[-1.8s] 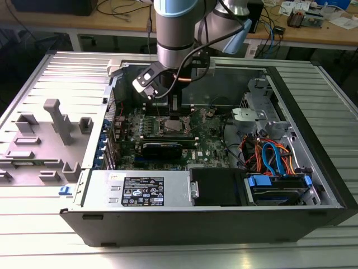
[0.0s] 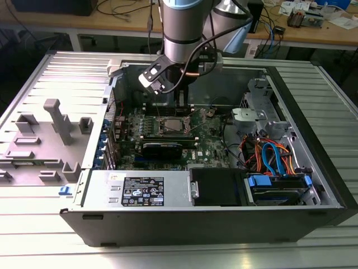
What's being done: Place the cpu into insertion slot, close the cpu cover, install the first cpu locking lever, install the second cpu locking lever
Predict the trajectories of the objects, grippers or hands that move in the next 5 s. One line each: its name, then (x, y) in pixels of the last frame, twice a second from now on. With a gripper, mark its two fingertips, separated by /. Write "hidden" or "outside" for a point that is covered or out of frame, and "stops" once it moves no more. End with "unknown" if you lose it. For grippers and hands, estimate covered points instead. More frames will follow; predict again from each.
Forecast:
gripper: (179, 116)/(179, 115) (180, 113)/(180, 112) (181, 113)/(181, 112) (186, 113)/(186, 112) (188, 111)/(188, 111) (190, 110)/(190, 110) (193, 110)/(193, 110) (197, 111)/(196, 110) stops

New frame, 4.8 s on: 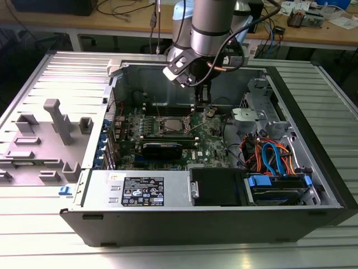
gripper: (198, 111)/(198, 110) (199, 111)/(199, 110) (199, 111)/(199, 110) (200, 111)/(200, 110) (202, 111)/(202, 110) (203, 111)/(203, 110) (205, 111)/(205, 111) (208, 111)/(208, 111) (212, 111)/(212, 111) (212, 112)/(212, 112) (212, 114)/(212, 114)

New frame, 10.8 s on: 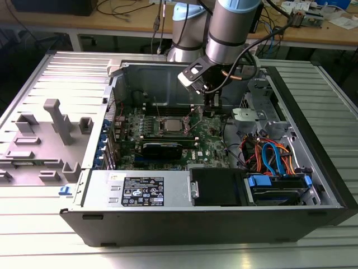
metal CPU socket cover: (194, 118) (193, 118) (191, 118) (191, 118) (191, 118) (191, 118) (188, 119) (184, 121) (180, 122) (176, 124) (174, 125)
gripper: (206, 115)/(206, 115) (204, 115)/(204, 114) (202, 114)/(202, 114) (201, 114)/(201, 114) (201, 114)/(201, 114) (200, 114)/(200, 114) (192, 114)/(192, 114) (190, 114)/(190, 114) (187, 114)/(187, 114) (182, 115)/(182, 115) (177, 116)/(177, 115)

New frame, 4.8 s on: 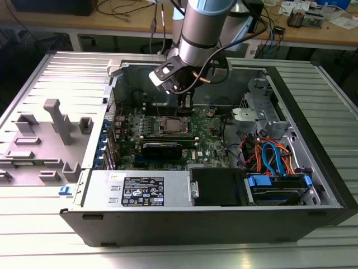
gripper: (179, 115)/(179, 115) (176, 116)/(176, 116) (176, 116)/(176, 116) (175, 116)/(175, 116) (176, 117)/(176, 117) (176, 117)/(176, 117) (172, 118)/(172, 118) (172, 118)/(172, 118) (171, 118)/(171, 118) (169, 119)/(169, 119) (167, 120)/(167, 120)

